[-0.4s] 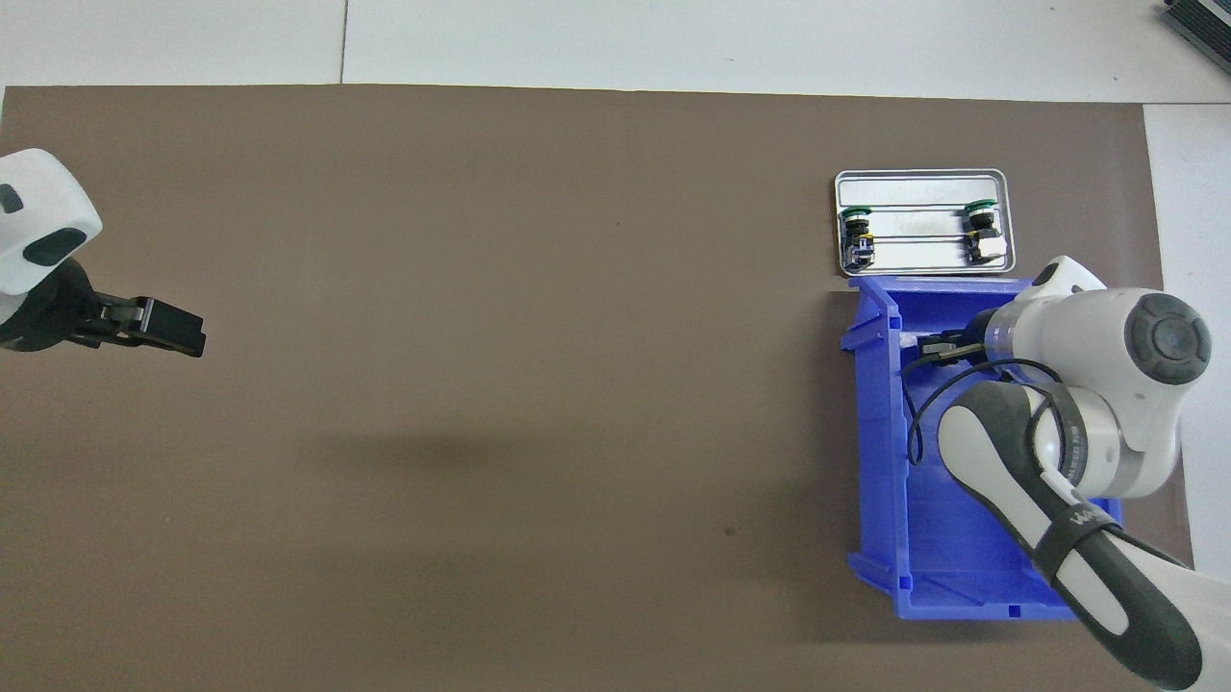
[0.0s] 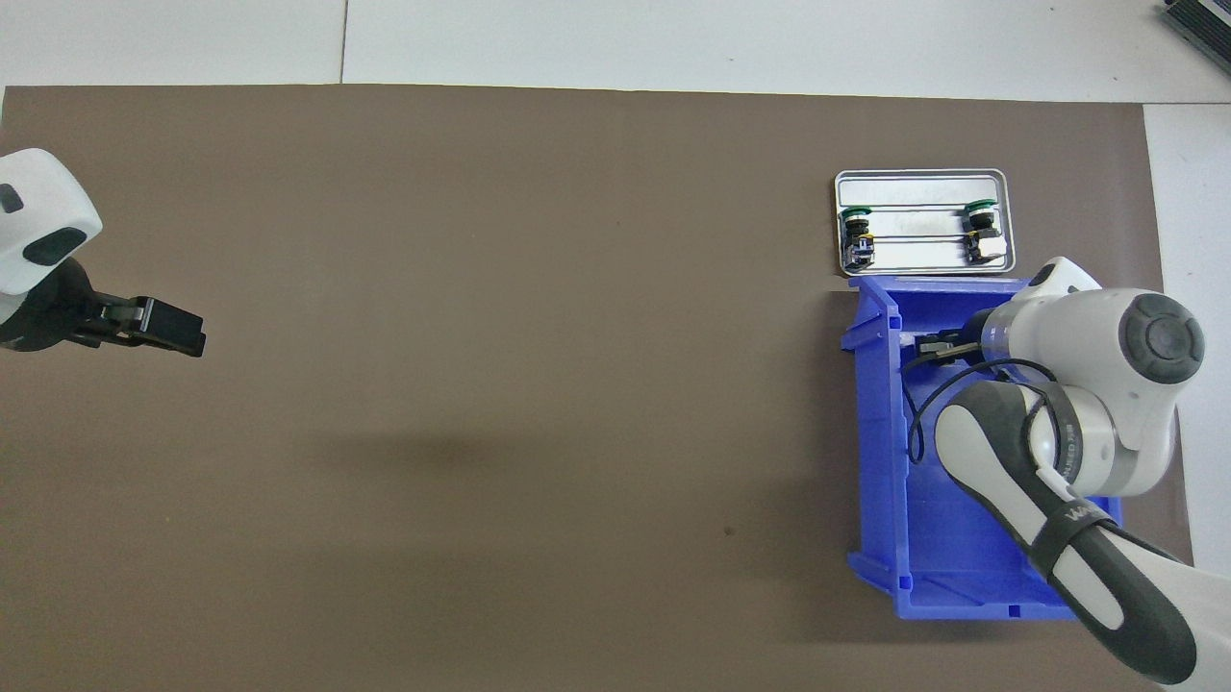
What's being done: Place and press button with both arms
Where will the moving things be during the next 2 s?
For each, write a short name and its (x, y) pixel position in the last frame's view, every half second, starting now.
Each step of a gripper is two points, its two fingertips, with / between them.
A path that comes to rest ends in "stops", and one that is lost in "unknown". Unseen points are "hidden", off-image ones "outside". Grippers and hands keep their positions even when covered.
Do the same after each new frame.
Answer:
robot's right gripper: (960, 341)/(915, 345) (1022, 351)/(947, 350) (1118, 341)/(1024, 333) (1138, 312)/(1034, 303) (1107, 321)/(1003, 311)

